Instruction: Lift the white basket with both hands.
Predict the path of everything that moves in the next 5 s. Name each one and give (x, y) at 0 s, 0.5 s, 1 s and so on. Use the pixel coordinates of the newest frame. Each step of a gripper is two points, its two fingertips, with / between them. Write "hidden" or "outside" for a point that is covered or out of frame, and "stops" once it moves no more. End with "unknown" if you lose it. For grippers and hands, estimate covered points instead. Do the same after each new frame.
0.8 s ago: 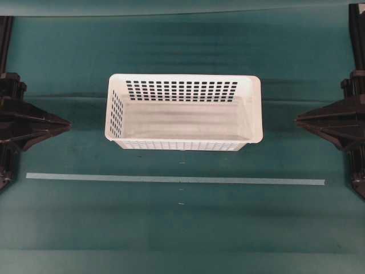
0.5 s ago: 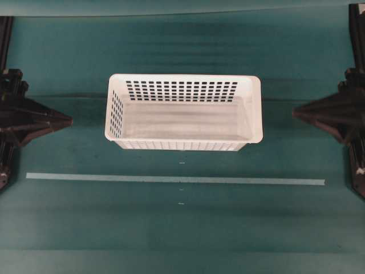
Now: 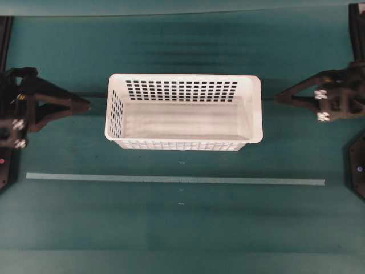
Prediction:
robot's left gripper: (89, 105)/(89, 105) (105, 98)/(105, 98) (99, 112)/(99, 112) (103, 106)/(106, 106) (95, 107)/(126, 106) (102, 111)/(135, 111) (113, 116)/(145, 116) (113, 117)/(145, 117) (131, 114)/(134, 114) stops
robot's right gripper: (276, 98)/(276, 98) (271, 97)/(271, 97) (277, 95)/(277, 95) (264, 95)/(272, 94) (240, 91)/(275, 93) (233, 102)/(269, 104) (230, 108)/(263, 112) (230, 110)/(263, 114) (242, 113)/(248, 113) stops

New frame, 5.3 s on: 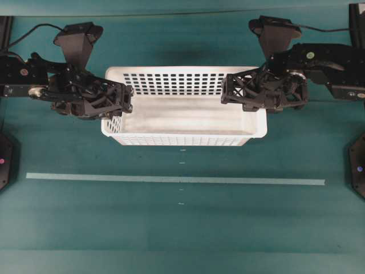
white perforated basket: (184, 106) (186, 110) (187, 132) (186, 154) (183, 165) (182, 167) stops
robot's left gripper: (126, 110)/(129, 110) (127, 114)/(130, 114) (128, 139)/(131, 140) (126, 164)/(129, 165) (121, 173)/(125, 174) (121, 176)/(124, 177) (120, 179)/(123, 180) (122, 179)/(125, 179) (123, 177)/(126, 178) (124, 177)/(127, 178) (114, 173)/(144, 182)
robot's right gripper: (241, 107)/(247, 107) (243, 109)/(249, 110) (243, 133)/(250, 133) (241, 155)/(247, 155) (240, 168)/(246, 168) (239, 168)/(245, 168) (237, 172)/(243, 172) (237, 171)/(243, 171) (238, 170)/(244, 170) (236, 170)/(242, 170) (219, 171)/(254, 169)

